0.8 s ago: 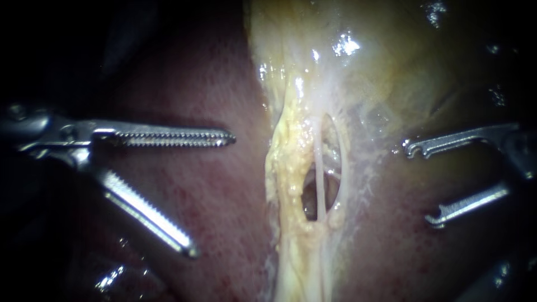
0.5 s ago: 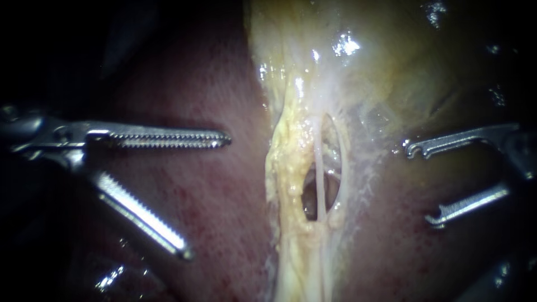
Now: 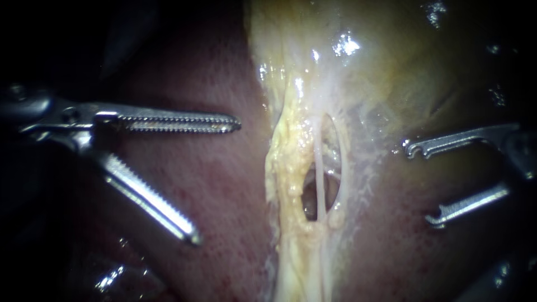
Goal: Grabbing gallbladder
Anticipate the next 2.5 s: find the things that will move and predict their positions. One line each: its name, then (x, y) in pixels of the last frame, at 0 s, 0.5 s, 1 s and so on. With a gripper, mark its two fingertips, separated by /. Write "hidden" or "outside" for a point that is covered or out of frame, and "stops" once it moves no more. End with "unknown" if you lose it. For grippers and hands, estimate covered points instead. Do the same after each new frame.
left gripper: (240, 125)/(199, 241) (271, 109)/(240, 214) (288, 113)/(270, 198) (295, 133)/(287, 168) (296, 142)/(291, 152) (294, 143)/(289, 153)

